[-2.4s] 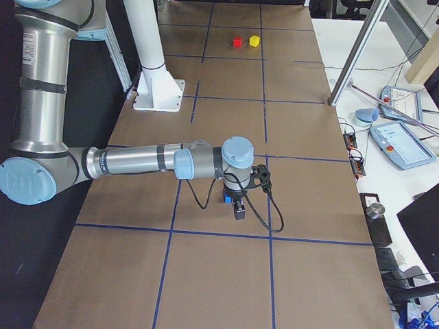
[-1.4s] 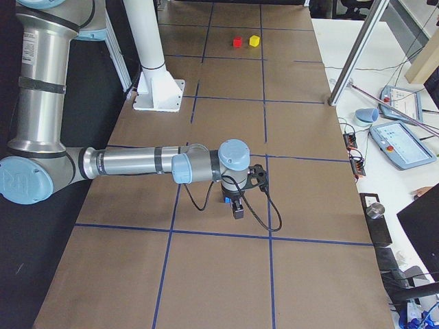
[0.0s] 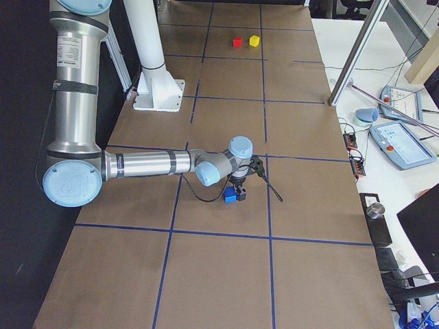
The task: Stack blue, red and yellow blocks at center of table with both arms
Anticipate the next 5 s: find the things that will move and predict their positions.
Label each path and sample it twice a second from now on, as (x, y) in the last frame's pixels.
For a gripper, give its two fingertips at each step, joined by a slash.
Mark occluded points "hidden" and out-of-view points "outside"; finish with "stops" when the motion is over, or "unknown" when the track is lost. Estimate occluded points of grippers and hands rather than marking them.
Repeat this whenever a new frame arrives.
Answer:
blue block: (230, 195) (234, 184) (237, 172) (240, 155) (240, 122) (239, 96) (237, 97) stops
robot's left gripper: outside outside outside outside outside outside outside outside outside outside (232, 8)/(229, 12)
robot's right gripper: (231, 181)/(238, 198) (229, 183)/(235, 200) (228, 185)/(232, 196) (241, 143)/(244, 153) (240, 103)/(241, 111) (239, 90)/(239, 97) (236, 92)/(236, 98) (235, 92)/(235, 98) (234, 91)/(234, 98) (235, 85)/(236, 96) (239, 88)/(239, 100)

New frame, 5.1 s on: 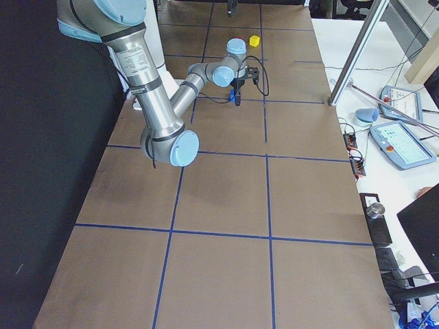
red block: hidden hidden (237, 42) (237, 42) hidden hidden hidden hidden (233, 76) hidden hidden
robot's left gripper: (232, 12)/(228, 17) (236, 25)/(232, 31) (236, 35)/(234, 41) (237, 36)/(235, 43) (236, 39)/(234, 44) (238, 41)/(237, 45) (241, 53)/(240, 56) (231, 71)/(230, 75) (231, 79)/(231, 85) (233, 82)/(232, 88) (232, 84)/(232, 90)
robot's right gripper: (237, 91)/(238, 104) (232, 99)/(233, 113) (232, 99)/(233, 112) (232, 98)/(233, 112) (232, 98)/(232, 112) (232, 97)/(232, 111) (237, 104)/(237, 119) (239, 121)/(242, 138) stops

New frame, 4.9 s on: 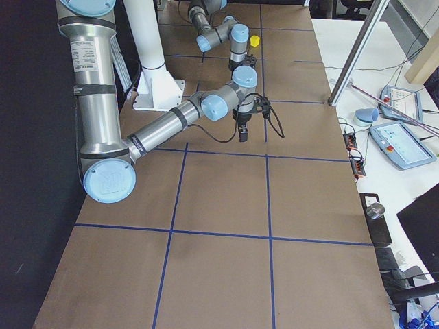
robot's left gripper: (233, 84)/(232, 90) (232, 85)/(232, 91) (232, 86)/(232, 92) (233, 87)/(232, 93) (233, 86)/(232, 94) (234, 82)/(233, 91) (243, 61)/(242, 70) (253, 38)/(248, 45) (260, 25)/(253, 31) (259, 30)/(253, 35) (258, 32)/(253, 38)

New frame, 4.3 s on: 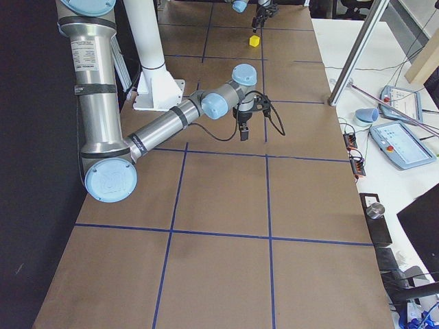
yellow block: (254, 41) (254, 41) (254, 41) (254, 41) (255, 42) (256, 44) (247, 56) (243, 64) (239, 73) (237, 78) (236, 79)
robot's left gripper: (260, 27)/(253, 32) (259, 31)/(253, 36) (257, 34)/(252, 39) (255, 37)/(249, 43) (253, 41)/(248, 45) (256, 43)/(253, 47) (246, 56)/(245, 60) (234, 67)/(234, 72) (234, 75)/(234, 81) (236, 77)/(236, 83) (234, 80)/(234, 86)

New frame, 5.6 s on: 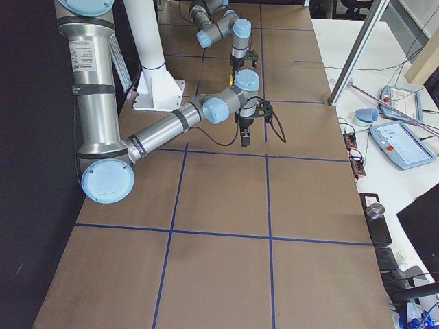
robot's left gripper: (233, 80)/(233, 87) (233, 80)/(233, 86) (233, 76)/(233, 86) (235, 59)/(234, 67) (236, 30)/(233, 38) (239, 4)/(234, 11) outside outside outside outside outside
robot's right gripper: (242, 128)/(244, 145) (242, 128)/(244, 145) (242, 129)/(244, 145) (244, 132)/(247, 149) (248, 159)/(254, 178) (243, 180)/(251, 202) (236, 184)/(243, 206) (229, 193)/(236, 215) (222, 201)/(227, 224) (219, 205)/(225, 228) (221, 206)/(226, 229)

